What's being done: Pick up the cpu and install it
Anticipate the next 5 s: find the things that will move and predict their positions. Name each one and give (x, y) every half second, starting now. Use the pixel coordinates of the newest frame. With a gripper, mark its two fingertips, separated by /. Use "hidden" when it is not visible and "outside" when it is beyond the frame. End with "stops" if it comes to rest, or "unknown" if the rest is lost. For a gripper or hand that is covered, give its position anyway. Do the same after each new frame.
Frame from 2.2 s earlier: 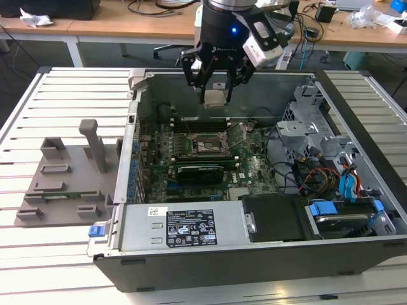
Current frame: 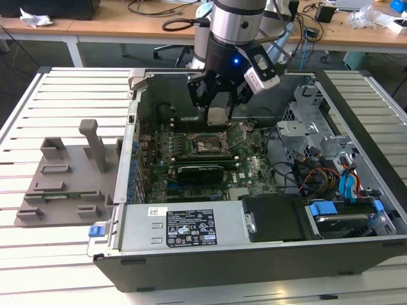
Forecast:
gripper: (226, 118)/(206, 120) (227, 121)/(207, 122) (228, 123)/(208, 125) (228, 125)/(209, 126) stops

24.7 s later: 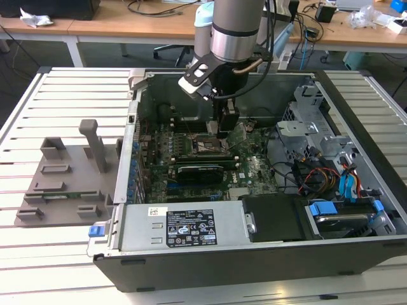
square silver CPU: (216, 128) (216, 129) (216, 130) (215, 130) (214, 130) (214, 131) (213, 132) (213, 133) (211, 134) (209, 135) (209, 136)
gripper: (221, 137)/(217, 124) (221, 138)/(217, 124) (221, 139)/(217, 125) (220, 138)/(217, 125) (219, 139)/(216, 126) (218, 140)/(215, 127) (218, 141)/(214, 128) (218, 141)/(214, 128) (214, 143)/(211, 130) stops

